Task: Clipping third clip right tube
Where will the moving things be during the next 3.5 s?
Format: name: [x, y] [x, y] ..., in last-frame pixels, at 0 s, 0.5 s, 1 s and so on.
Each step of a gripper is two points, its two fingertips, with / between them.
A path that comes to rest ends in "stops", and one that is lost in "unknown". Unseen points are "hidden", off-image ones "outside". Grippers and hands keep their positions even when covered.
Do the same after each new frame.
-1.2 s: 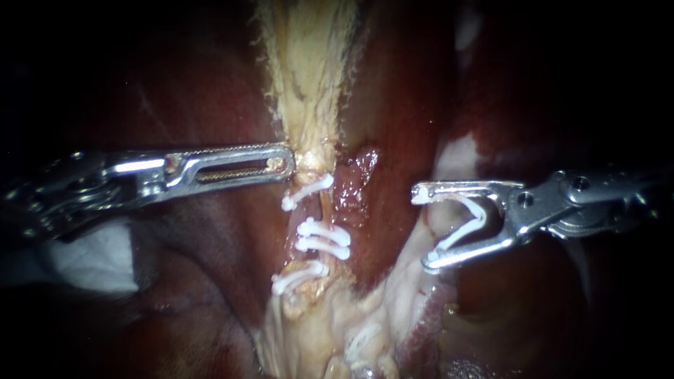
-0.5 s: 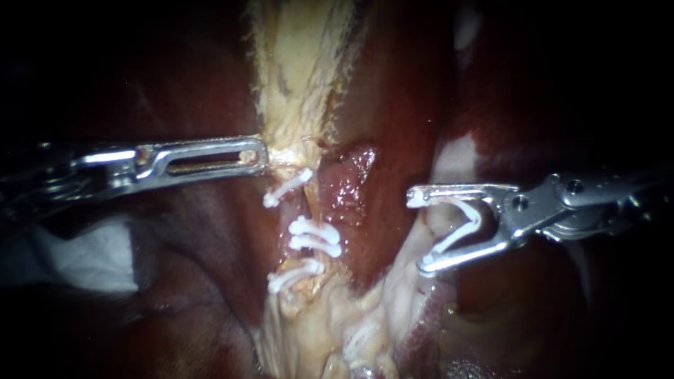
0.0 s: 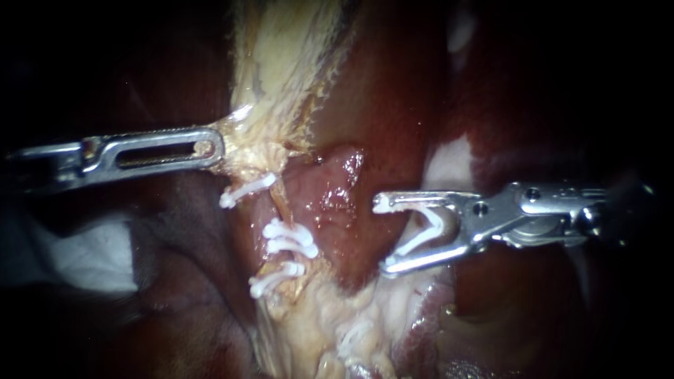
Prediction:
white surgical clip: [412, 231] [369, 224] [338, 231] [308, 238] [286, 243] [281, 242] [283, 224] [282, 204]
white locked clip: [249, 189] [250, 203] [250, 206] [250, 208] [248, 209] [245, 205] [246, 196] [247, 192]
white locked clip: [289, 232] [289, 239] [287, 242] [285, 245] [283, 248] [282, 247] [287, 243] [289, 239]
white locked clip: [292, 247] [292, 254] [290, 257] [288, 259] [285, 261] [283, 261] [286, 257] [286, 251]
white locked clip: [277, 278] [276, 286] [275, 288] [273, 290] [271, 291] [268, 288] [268, 282] [268, 279]
left gripper: [222, 144]/[223, 151] [222, 158]/[224, 165] [223, 161]/[225, 168] stops
right gripper: [375, 202]/[382, 272] [333, 197]/[340, 260] [304, 206]/[310, 267] [274, 215]/[280, 273] [253, 222]/[258, 279] [246, 223]/[251, 278] [246, 211]/[252, 255] [245, 208]/[247, 219]

